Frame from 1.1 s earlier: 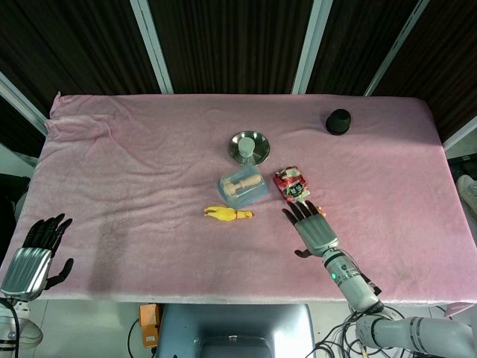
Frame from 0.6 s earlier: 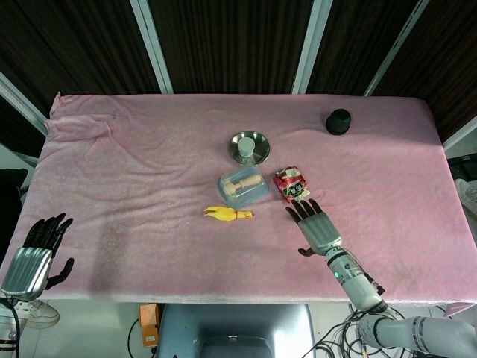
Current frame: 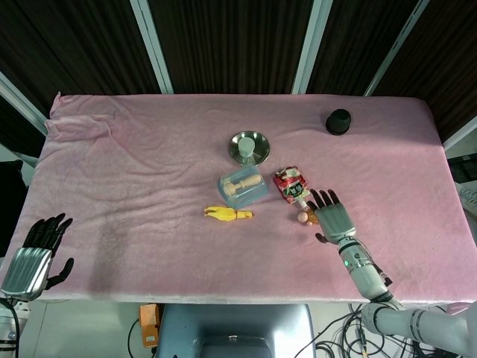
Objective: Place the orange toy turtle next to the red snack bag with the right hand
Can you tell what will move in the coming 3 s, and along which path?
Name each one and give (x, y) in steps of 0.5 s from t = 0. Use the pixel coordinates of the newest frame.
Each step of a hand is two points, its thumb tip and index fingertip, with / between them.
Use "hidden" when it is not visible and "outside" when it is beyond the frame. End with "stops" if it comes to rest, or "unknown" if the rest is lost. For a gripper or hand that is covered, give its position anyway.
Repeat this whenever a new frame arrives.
left robot hand: (72, 259)/(72, 219) (67, 259)/(66, 219) (66, 259)/(65, 219) (66, 258)/(65, 219) (65, 259)/(64, 219) (61, 261)/(59, 221) (60, 265)/(57, 225)
right robot hand: (316, 235)/(308, 202) (312, 226)/(306, 203) (311, 223)/(308, 203) (312, 223)/(310, 202) (313, 235)/(301, 194) (321, 252)/(311, 206) (376, 274)/(379, 227)

